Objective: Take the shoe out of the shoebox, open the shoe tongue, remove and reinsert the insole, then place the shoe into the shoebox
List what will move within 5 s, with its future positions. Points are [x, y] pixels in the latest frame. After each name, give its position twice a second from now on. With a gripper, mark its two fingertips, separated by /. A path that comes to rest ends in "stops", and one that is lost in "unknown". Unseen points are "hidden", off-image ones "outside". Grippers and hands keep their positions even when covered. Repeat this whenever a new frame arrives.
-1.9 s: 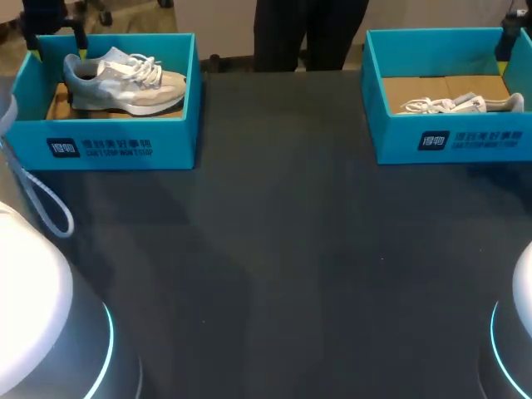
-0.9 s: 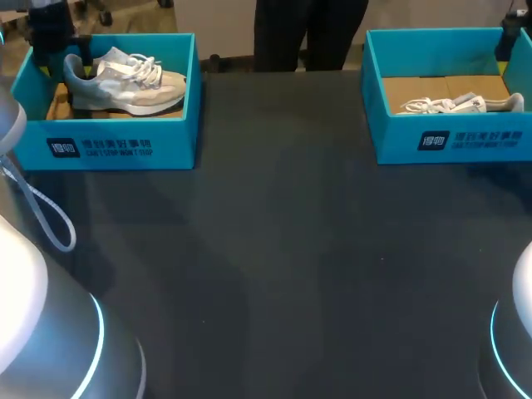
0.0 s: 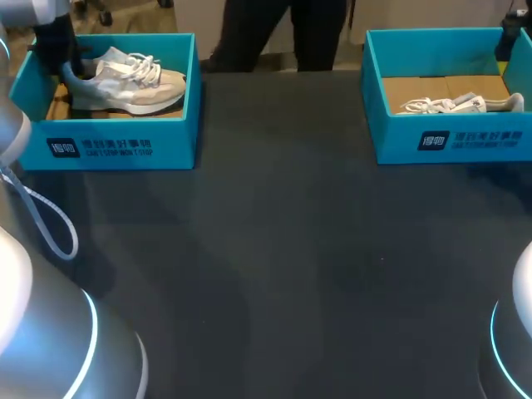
white and beige sneaker: [123, 83] [123, 79] [112, 60] [95, 35] [88, 13] [93, 7] [103, 10] [131, 33] [151, 56] [183, 92] [215, 127]
robot's left gripper: [78, 83]/[62, 83] [71, 83]/[64, 83] [61, 72]/[55, 73] [41, 52]/[34, 52] [31, 20]/[23, 21] [34, 11]/[26, 12] [33, 21]/[25, 20] [59, 42]/[50, 41] [74, 59]/[65, 59] [108, 99]/[99, 98] [143, 138]/[135, 137]

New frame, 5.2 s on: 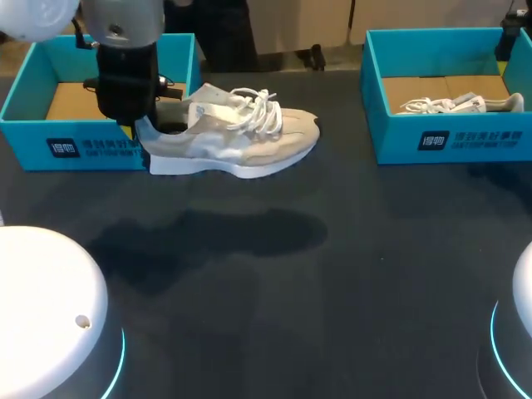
white and beige sneaker: [224, 136] [244, 155] [301, 221] [320, 245] [335, 272] [341, 285] [335, 280] stops
robot's left gripper: [144, 137]/[135, 137] [160, 152]/[151, 151] [216, 214]/[207, 213] [235, 232]/[226, 230] [253, 258]/[246, 256] [262, 271]/[254, 269] [258, 268]/[250, 267] [286, 257]/[248, 253] [266, 232]/[217, 245] [242, 215]/[197, 240] [211, 231]/[172, 264]

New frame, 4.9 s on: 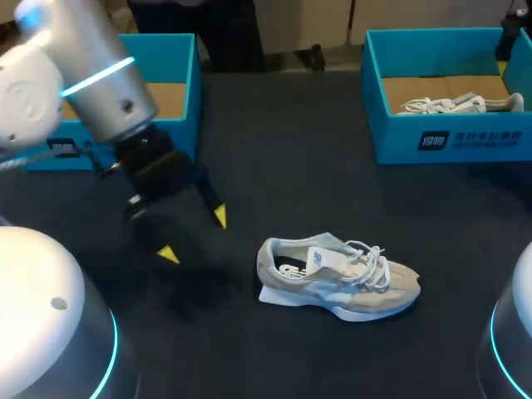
robot's left gripper: [220, 229]/[179, 261] [202, 229]/[175, 268] [190, 243]/[173, 285] [186, 242]/[174, 280] [197, 246]/[189, 285] [214, 248]/[208, 286] [233, 248]/[229, 284] [253, 249]/[252, 284] [264, 251]/[263, 286] [275, 254]/[273, 290] [284, 256]/[281, 291]

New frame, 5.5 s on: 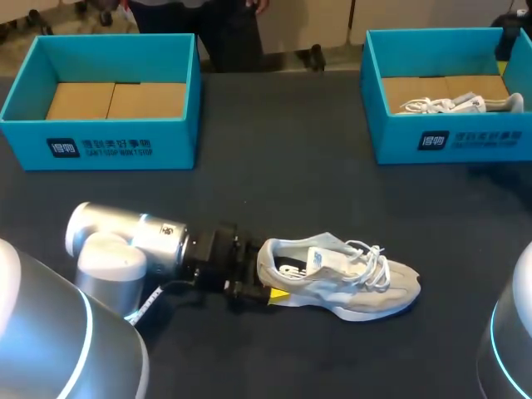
white and beige sneaker: [334, 279] [334, 273] [329, 268] stops
robot's right gripper: [503, 75]/outside [503, 75]/outside [503, 75]/outside [503, 75]/outside [498, 77]/outside [465, 102]/[515, 107] [452, 114]/[502, 120] [388, 164]/[438, 171] [369, 183]/[419, 188] [328, 202]/[378, 207] [299, 232]/[349, 234]

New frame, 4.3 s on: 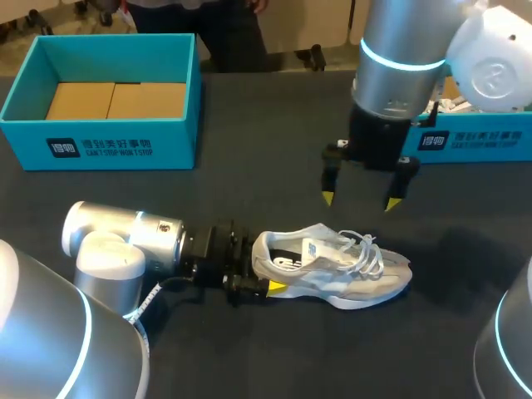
robot's right gripper: [332, 203]/[382, 208] [313, 221]/[364, 223] [290, 242]/[338, 243] [290, 251]/[338, 250] [291, 258]/[337, 254] [301, 254]/[347, 250] [309, 247]/[355, 246] [321, 241]/[361, 247] [325, 250]/[346, 253] [340, 245]/[342, 245] [373, 247]/[374, 247]

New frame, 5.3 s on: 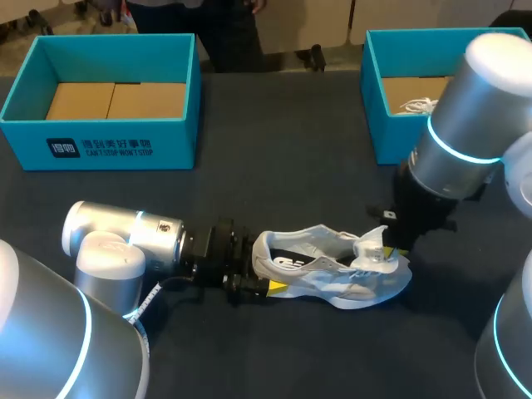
robot's right gripper: [387, 254]/[388, 254] [391, 269]/[394, 269] [380, 252]/[406, 255] [369, 212]/[381, 209] [331, 198]/[331, 198] [313, 207]/[313, 207] [280, 226]/[280, 226] [286, 239]/[286, 239] [294, 245]/[294, 245] [292, 260]/[292, 260] [313, 261]/[313, 261]

